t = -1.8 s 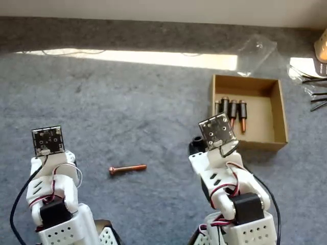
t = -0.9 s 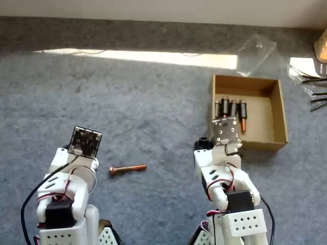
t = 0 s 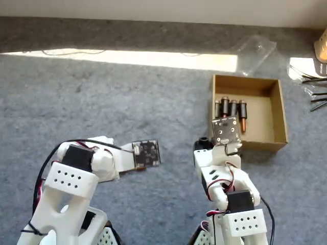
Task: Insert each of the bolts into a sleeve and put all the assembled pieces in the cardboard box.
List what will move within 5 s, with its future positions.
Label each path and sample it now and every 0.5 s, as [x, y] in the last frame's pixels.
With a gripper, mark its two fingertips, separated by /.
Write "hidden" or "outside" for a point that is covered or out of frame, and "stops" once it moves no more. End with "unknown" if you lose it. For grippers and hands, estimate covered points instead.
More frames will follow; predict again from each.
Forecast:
copper bolt: [128, 169] hidden hidden [128, 169] [128, 169] [129, 162] [131, 154] [126, 128] [126, 134] hidden [126, 132]
left gripper: [111, 158]/[112, 165] [113, 160]/[114, 171] [118, 158]/[117, 177] [119, 160]/[119, 180] [119, 163]/[119, 177] [120, 159]/[120, 165] [121, 152]/[121, 157] [116, 127]/[117, 133] [115, 132]/[117, 138] [117, 126]/[118, 132] [116, 129]/[117, 135]

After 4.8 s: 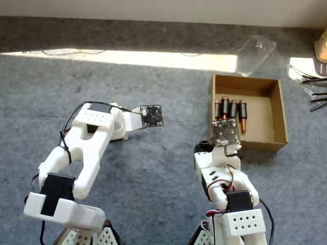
copper bolt: [126, 130] [125, 134] [124, 139] [126, 132] [127, 128] stops
left gripper: [116, 128]/[117, 134] [116, 131]/[116, 138] [117, 135]/[116, 141] [119, 128]/[118, 134] [121, 124]/[120, 130] [121, 117]/[120, 123] [119, 113]/[121, 117] [115, 114]/[123, 113] [116, 124]/[124, 120] [117, 126]/[124, 121] [117, 127]/[125, 122]

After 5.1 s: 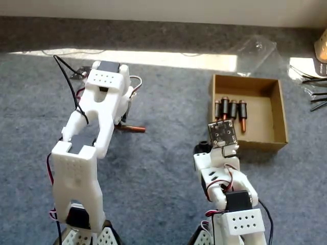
copper bolt: [128, 128] [128, 128] [128, 128] [128, 128] [128, 128] [128, 128] [128, 128] [128, 128] [129, 127] [128, 128] [121, 131]
left gripper: [117, 127]/[125, 122] [117, 128]/[124, 123] [116, 130]/[123, 124] [116, 131]/[123, 125] [116, 131]/[124, 123] [116, 133]/[130, 116] [116, 138]/[132, 119] [117, 135]/[132, 119] [119, 130]/[130, 119] [117, 130]/[126, 119] [114, 129]/[122, 123]

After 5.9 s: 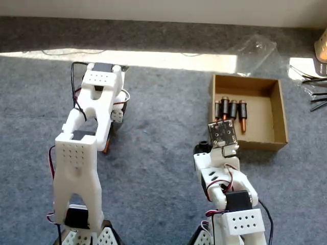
copper bolt: [109, 136] [108, 135] [110, 123] [111, 111] [110, 98] [101, 103] hidden hidden [117, 88] [148, 97] [150, 102]
black sleeve: [203, 146] [203, 146] [203, 146] [203, 146] [200, 147] [180, 144] [159, 136] [155, 135] [155, 136] [155, 128] [155, 131]
left gripper: [109, 127]/[115, 129] [108, 126]/[114, 128] [109, 113]/[116, 115] [110, 101]/[117, 103] [110, 88]/[116, 90] [102, 93]/[108, 95] [99, 94]/[105, 96] [104, 91]/[112, 91] [112, 86]/[122, 86] [143, 95]/[153, 96] [146, 100]/[156, 101]
right gripper: [197, 148]/[208, 145] [197, 148]/[208, 145] [197, 148]/[208, 145] [197, 148]/[208, 145] [194, 149]/[205, 146] [174, 145]/[185, 141] [152, 136]/[164, 131] [148, 135]/[159, 130] [148, 136]/[159, 132] [149, 128]/[160, 122] [149, 131]/[160, 125]

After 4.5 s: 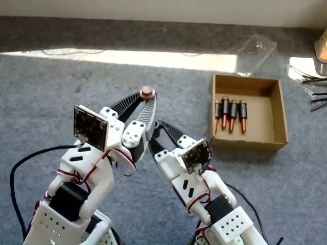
copper bolt: [148, 97] [150, 102] [151, 103] [151, 105] [151, 108] [151, 115] [151, 120] [152, 121] [155, 121] [161, 122] [168, 122]
black sleeve: [155, 128] [155, 131] [155, 131] [155, 131] [155, 131] [155, 132] [155, 132] [155, 132] [157, 131] [162, 128] [168, 126]
left gripper: [143, 95]/[153, 96] [146, 100]/[156, 101] [146, 101]/[156, 103] [146, 103]/[157, 104] [146, 106]/[157, 108] [146, 113]/[156, 114] [146, 118]/[156, 120] [147, 118]/[158, 121] [140, 113]/[152, 116] [124, 104]/[135, 106] [105, 97]/[115, 98]
right gripper: [149, 128]/[160, 122] [149, 131]/[160, 125] [149, 131]/[160, 125] [149, 131]/[160, 125] [149, 131]/[160, 125] [149, 131]/[160, 126] [149, 132]/[160, 127] [149, 131]/[161, 126] [151, 130]/[163, 125] [155, 127]/[168, 123] [161, 124]/[174, 120]

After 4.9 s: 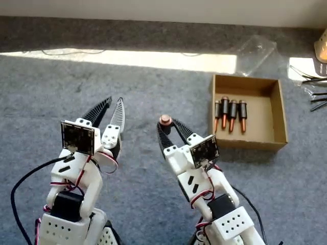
copper bolt: [166, 123] [178, 118] [197, 115] [221, 109] [240, 105] [245, 110] [251, 114] stops
black sleeve: [166, 127] [178, 121] [197, 118] [221, 110] [240, 104] [246, 106] [251, 108] [252, 109] [251, 110] [251, 111] hidden
left gripper: [110, 97]/[121, 98] [85, 99]/[89, 99] [80, 107]/[82, 107] [85, 127]/[88, 127] [91, 147]/[94, 147] [90, 157]/[93, 157] [89, 167]/[93, 167] [88, 169]/[92, 169] [88, 169]/[91, 169] [87, 169]/[91, 169] [87, 172]/[91, 172]
right gripper: [159, 125]/[172, 120] [172, 120]/[185, 116] [191, 116]/[204, 113] [214, 108]/[228, 107] [232, 104]/[246, 104] [239, 106]/[251, 106] [246, 108]/[256, 109] [247, 105]/[258, 106] [247, 101]/[260, 102] [246, 97]/[260, 98] [245, 100]/[257, 100]

